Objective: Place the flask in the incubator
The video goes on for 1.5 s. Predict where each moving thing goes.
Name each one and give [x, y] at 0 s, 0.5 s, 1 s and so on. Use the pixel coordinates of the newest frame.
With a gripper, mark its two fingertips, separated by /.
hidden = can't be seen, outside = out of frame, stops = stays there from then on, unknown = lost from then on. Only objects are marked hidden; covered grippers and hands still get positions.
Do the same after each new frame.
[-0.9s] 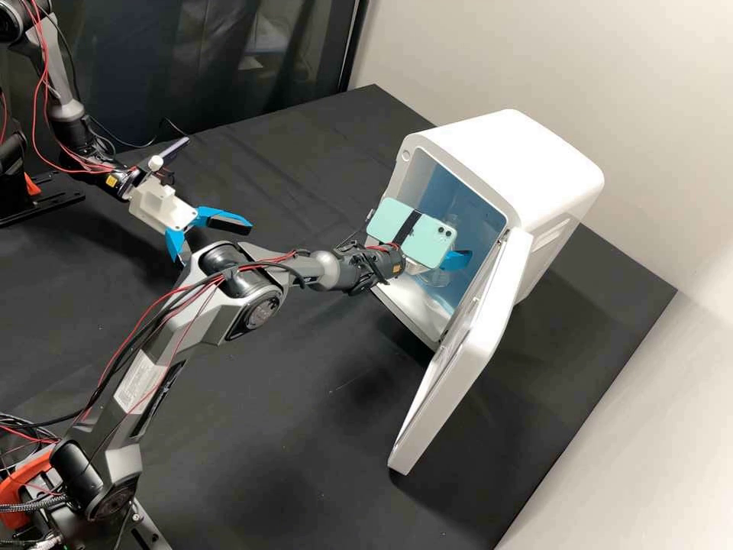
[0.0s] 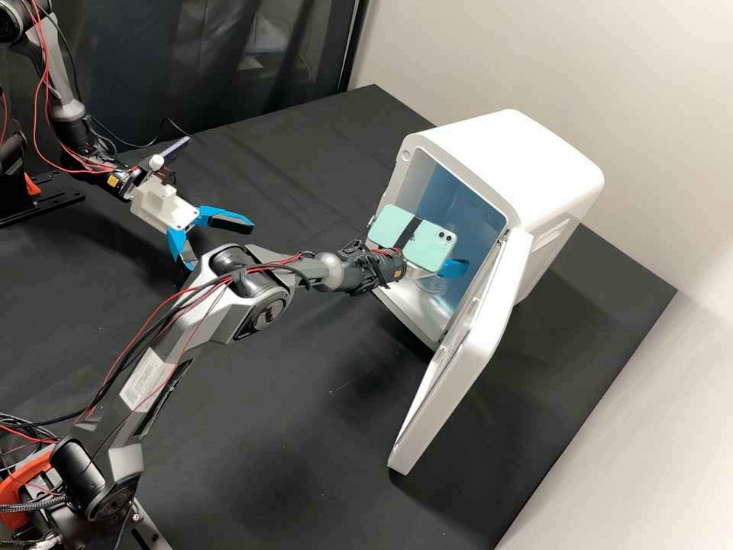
right gripper: [467, 264]/[451, 249] [455, 268]/[440, 254] [452, 269]/[437, 256] [455, 277]/[440, 262]

